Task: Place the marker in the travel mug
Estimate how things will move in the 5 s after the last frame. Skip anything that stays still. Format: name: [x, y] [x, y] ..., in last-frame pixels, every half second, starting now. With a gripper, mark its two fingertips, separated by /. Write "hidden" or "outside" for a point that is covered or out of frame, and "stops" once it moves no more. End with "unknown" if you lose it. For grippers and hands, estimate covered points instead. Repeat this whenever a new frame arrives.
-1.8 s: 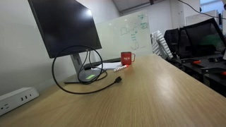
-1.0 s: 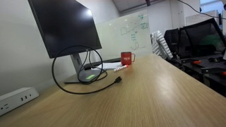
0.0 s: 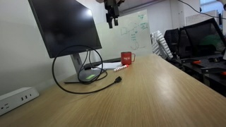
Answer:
white marker with red cap: [121, 68] [121, 68] [121, 68] [121, 68] [121, 67] [120, 64] [120, 61] [117, 56] [117, 52] [118, 49] [116, 48]
gripper: [111, 28]/[116, 26] [112, 37]/[120, 35] [113, 39]/[121, 38] [113, 57]/[121, 57] [114, 64]/[122, 66] [115, 70]/[120, 71] [116, 67]/[117, 67] [111, 55]/[112, 55] [111, 51]/[113, 51] [114, 46]/[117, 46] [113, 44]/[115, 44]

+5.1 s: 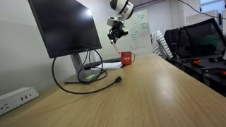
white marker with red cap: [116, 48] [115, 48] [114, 49] [113, 50] [113, 50] [113, 48] [121, 43] [125, 45] [122, 46] [121, 45] [122, 48]
gripper: [112, 44]/[114, 43] [111, 45]/[113, 45] [110, 47]/[112, 46] [109, 48]/[111, 48] [109, 48]/[111, 49] [109, 47]/[110, 47] [116, 39]/[118, 39] [122, 42]/[124, 41] [118, 44]/[120, 44] [118, 41]/[120, 41] [119, 44]/[120, 44]

